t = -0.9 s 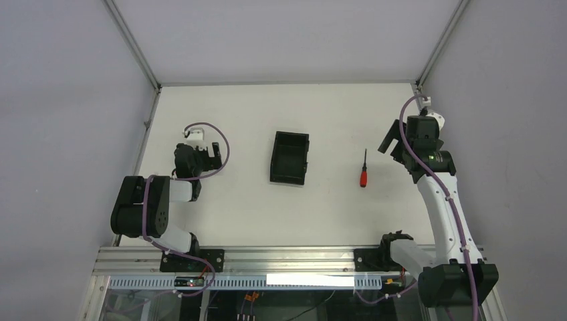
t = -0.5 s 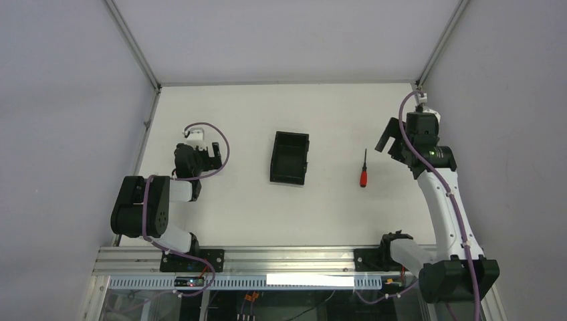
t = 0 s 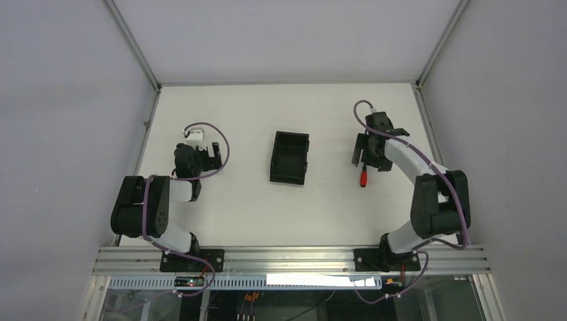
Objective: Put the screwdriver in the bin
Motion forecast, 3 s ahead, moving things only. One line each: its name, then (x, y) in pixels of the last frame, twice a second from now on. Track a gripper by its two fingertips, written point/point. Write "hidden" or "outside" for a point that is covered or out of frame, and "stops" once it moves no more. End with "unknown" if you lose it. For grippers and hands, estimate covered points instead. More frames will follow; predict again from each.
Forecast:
red-handled screwdriver: (364, 168) (366, 162) (325, 152) (294, 148) (293, 155) (292, 162) (291, 165)
right gripper: (354, 164)/(373, 167) (361, 162)/(370, 164) (322, 155)/(329, 154) (292, 153)/(298, 151) (293, 157)/(303, 153) (301, 149)/(316, 147) (338, 143)/(356, 145)

